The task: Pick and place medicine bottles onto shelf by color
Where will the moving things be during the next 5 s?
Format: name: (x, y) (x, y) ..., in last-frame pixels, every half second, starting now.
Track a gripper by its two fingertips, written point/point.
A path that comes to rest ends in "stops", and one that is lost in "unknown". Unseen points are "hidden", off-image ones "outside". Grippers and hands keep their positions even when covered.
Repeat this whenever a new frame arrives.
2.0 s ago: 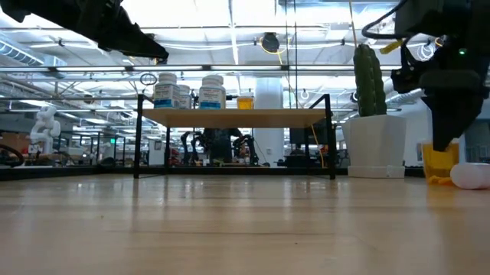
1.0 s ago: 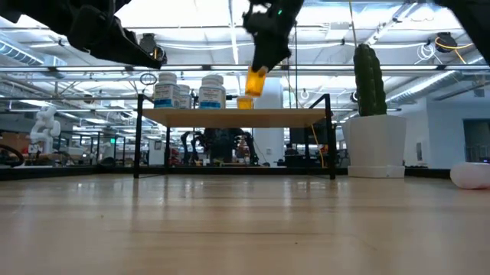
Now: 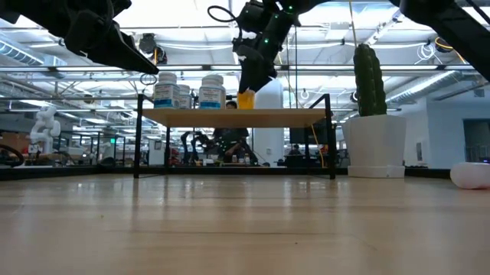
orange pill bottle: hidden hidden hidden hidden hidden hidden hidden (435, 77) (273, 57) (255, 94) (248, 94)
robot's left gripper: (160, 72)/(155, 72) (161, 70)/(158, 68) (180, 62)/(169, 39) (220, 73)/(211, 46) (218, 73)/(210, 45) (218, 74)/(211, 46) (218, 74)/(211, 45) (196, 62)/(188, 42) (177, 95)/(174, 94) (174, 106)/(172, 110) (177, 109)/(178, 113)
robot's right gripper: (241, 92)/(249, 95) (273, 52)/(281, 58) (385, 45)/(382, 57) outside outside outside outside (431, 23)/(404, 47) (271, 38)/(270, 45) (258, 84)/(256, 85) (252, 83)/(250, 84)

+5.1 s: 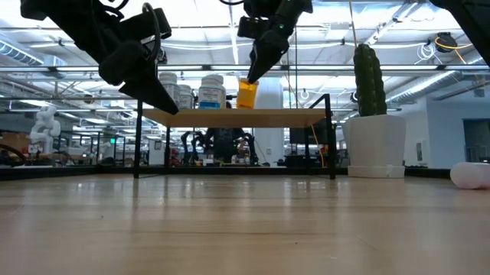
translucent pinkish-white bottle: (475, 176) (475, 176) (475, 176) (474, 176) (473, 176) (456, 169) (374, 135) (321, 113) (311, 108) (312, 118) (315, 126)
robot's left gripper: (177, 109)/(178, 113) (174, 111)/(176, 114) (179, 107)/(183, 107) (184, 103)/(188, 102) (192, 100)/(197, 98) (197, 94)/(201, 91) (251, 60)/(251, 60) (298, 95)/(290, 97) (294, 107)/(289, 109) (294, 109)/(292, 108) (290, 117)/(290, 117)
robot's right gripper: (250, 82)/(248, 83) (250, 81)/(248, 82) (299, 41)/(296, 51) (456, 90)/(437, 99) outside/(467, 164) (456, 173)/(451, 175) (335, 106)/(336, 128) (294, 93)/(287, 119) (296, 92)/(288, 119) (293, 96)/(280, 130) (293, 114)/(286, 131)

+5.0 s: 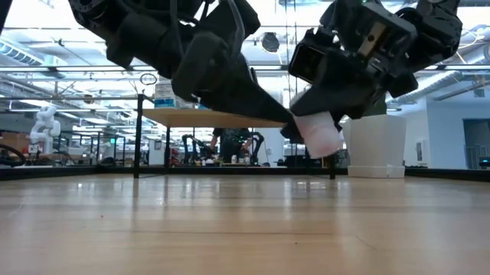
translucent pinkish-white bottle: (315, 126) (292, 90) (289, 71) (286, 53) (288, 48) (299, 66) (288, 82) (291, 72) (296, 66) (306, 76) (303, 61)
robot's left gripper: (290, 117)/(290, 117) (239, 84)/(240, 94) (271, 20)/(271, 37) (283, 23)/(279, 48) (286, 23)/(283, 46) (276, 27)/(277, 41) (237, 111)/(244, 104) (275, 78)/(287, 61) (280, 74)/(284, 63) (284, 51)/(282, 24) (289, 48)/(286, 18)
robot's right gripper: (293, 114)/(286, 131) (270, 81)/(269, 100) (263, 46)/(261, 65) (264, 40)/(262, 59) (262, 30)/(260, 50) (283, 43)/(273, 61) (270, 92)/(269, 77) (277, 77)/(274, 59) (277, 80)/(272, 60) (287, 90)/(282, 71) (284, 77)/(280, 57)

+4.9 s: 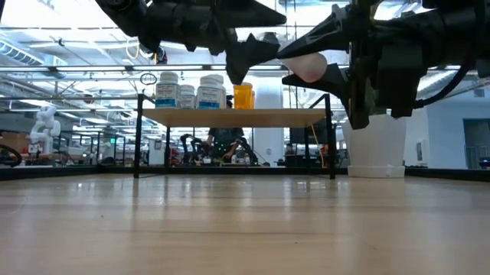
translucent pinkish-white bottle: (304, 63) (302, 53) (302, 48) (300, 44) (298, 39) (290, 48) (273, 75) (274, 96) stops
robot's left gripper: (287, 50)/(284, 21) (294, 55)/(292, 26) (298, 46)/(295, 22) (297, 46)/(295, 24) (295, 50)/(295, 33) (287, 31)/(290, 23) (274, 69)/(278, 65) (276, 90)/(280, 87) (272, 91)/(279, 87) (250, 33)/(258, 22) (188, 45)/(190, 38)
robot's right gripper: (284, 80)/(280, 60) (283, 72)/(279, 51) (281, 66)/(279, 44) (281, 66)/(278, 35) (298, 84)/(295, 55) (326, 82)/(323, 71) (314, 89)/(316, 77) (314, 91)/(316, 78) (314, 93)/(316, 82) (337, 26)/(338, 37) (374, 13)/(365, 30)

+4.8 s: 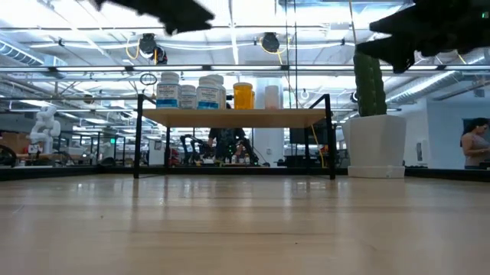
robot's left gripper: (216, 25)/(219, 16) (159, 63)/(159, 56) (142, 73)/(141, 67) (135, 84)/(133, 79) (130, 91)/(128, 86) stops
robot's right gripper: (365, 22)/(354, 43) (393, 10)/(382, 25) (400, 32)/(387, 46) (401, 31)/(387, 45) (395, 48)/(384, 60) (399, 54)/(386, 65) stops

